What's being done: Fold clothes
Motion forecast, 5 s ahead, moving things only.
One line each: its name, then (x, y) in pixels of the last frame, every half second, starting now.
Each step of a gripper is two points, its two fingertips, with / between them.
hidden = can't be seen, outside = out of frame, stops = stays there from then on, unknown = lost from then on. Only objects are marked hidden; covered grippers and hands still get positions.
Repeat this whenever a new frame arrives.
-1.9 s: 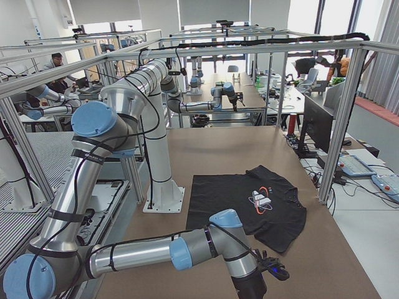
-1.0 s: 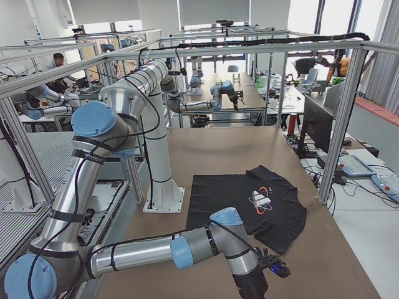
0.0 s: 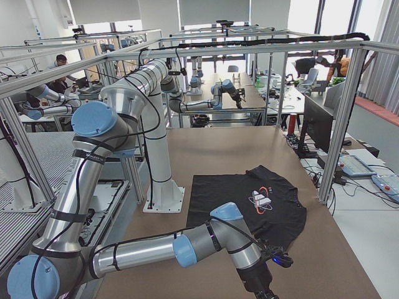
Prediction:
left gripper: (239, 109)/(241, 108) (248, 124)/(251, 124) (257, 139)/(260, 139) (262, 153)/(265, 152) (261, 163)/(263, 162) (260, 166)/(262, 165) (260, 166)/(262, 166) (260, 166)/(263, 165) (263, 164)/(265, 164) (265, 164)/(267, 163) (268, 169)/(270, 169)
right gripper: outside outside outside (302, 280)/(305, 277) (296, 272)/(300, 270) (294, 270)/(297, 267) stops

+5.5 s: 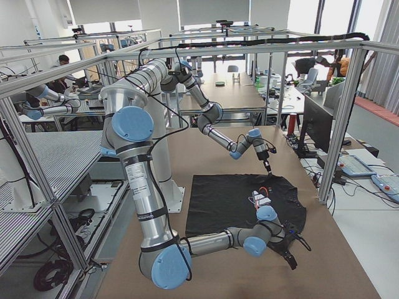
left gripper: (270, 174)/(272, 174) (268, 179)/(270, 178) (267, 182)/(269, 181) (267, 181)/(269, 180) (267, 181)/(269, 180) (267, 181)/(269, 180) (267, 181)/(269, 180) (267, 180)/(270, 179) (270, 177)/(272, 176) (272, 174)/(274, 173) (272, 173)/(274, 172)
right gripper: (292, 270)/(296, 267) (292, 269)/(296, 267) (291, 268)/(295, 266) (287, 265)/(290, 263) (282, 262)/(286, 260) (280, 257)/(283, 255) (279, 250)/(282, 249) (277, 240)/(279, 238) (272, 221)/(275, 220) (268, 202)/(271, 201) (267, 199)/(269, 198)

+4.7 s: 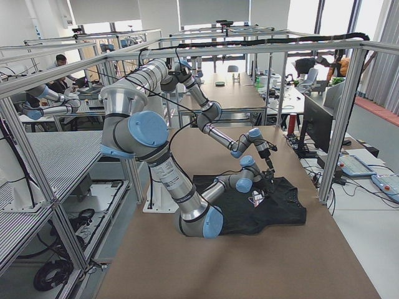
left gripper: (272, 173)/(275, 172) (271, 173)/(274, 172) (255, 170)/(257, 169) (238, 168)/(241, 167) (222, 165)/(225, 165) (204, 169)/(207, 169) (199, 171)/(202, 171) (194, 174)/(198, 173) stops
right gripper: (267, 196)/(269, 195) (266, 201)/(269, 200) (250, 205)/(253, 204) (234, 209)/(238, 208) (219, 213)/(222, 212) (196, 222)/(199, 220) (187, 223)/(191, 222) (180, 225)/(183, 224) (176, 226)/(180, 225) stops

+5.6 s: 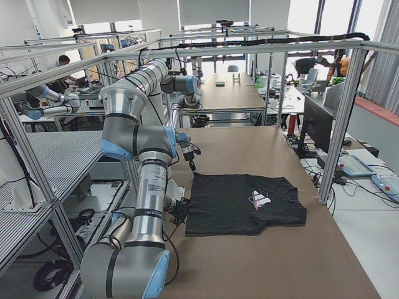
black printed T-shirt: (243, 203) (243, 203) (243, 203) (243, 203) (243, 203) (243, 203) (247, 202) (252, 201) (256, 201) (244, 198) (231, 197)
left gripper: (194, 173)/(196, 173) (194, 173)/(196, 173) (194, 173)/(196, 173) (194, 173)/(196, 173) (194, 173)/(196, 173) (194, 173)/(196, 173) (203, 166)/(205, 166) (212, 159)/(214, 159) (221, 152)/(223, 152) (207, 149)/(209, 149) (193, 147)/(195, 147)
right gripper: (176, 226)/(180, 225) (179, 230)/(182, 229) (181, 235)/(184, 234) (182, 237)/(185, 236) (183, 235)/(186, 234) (185, 234)/(187, 232) (194, 223)/(197, 221) (204, 211)/(207, 210) (214, 200)/(217, 199) (194, 198)/(196, 197) (174, 197)/(176, 196)

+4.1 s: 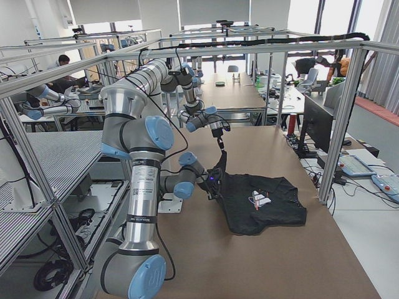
black printed T-shirt: (256, 201) (242, 198) (230, 197) (224, 201) (227, 203) (235, 204) (239, 203) stops
left gripper: (223, 151)/(224, 151) (205, 149)/(207, 149) (194, 147)/(196, 147) (197, 147)/(199, 147) (212, 148)/(214, 148) (234, 151)/(236, 150) (249, 156)/(251, 156) (254, 161)/(256, 160) (256, 165)/(259, 164) (248, 167)/(251, 166) (234, 168)/(237, 167)
right gripper: (216, 199)/(218, 197) (191, 198)/(193, 197) (175, 197)/(177, 196) (177, 196)/(179, 196) (199, 202)/(201, 201) (231, 210)/(233, 210) (245, 215)/(247, 214) (248, 219)/(251, 218) (250, 223)/(253, 222) (248, 224)/(252, 224) (246, 224)/(249, 224)

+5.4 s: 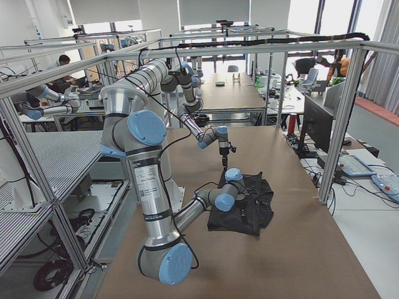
black printed T-shirt: (240, 203) (240, 203) (240, 203) (241, 203) (249, 200) (257, 200) (265, 200) (271, 200) stops
left gripper: (224, 168)/(227, 168) (224, 170)/(227, 170) (225, 171)/(227, 171) (227, 169)/(229, 169) (251, 169)/(253, 169) (264, 171)/(266, 171) (277, 174)/(280, 173) (287, 174)/(290, 173) (287, 170)/(290, 169) (285, 169)/(288, 168) (282, 167)/(284, 166)

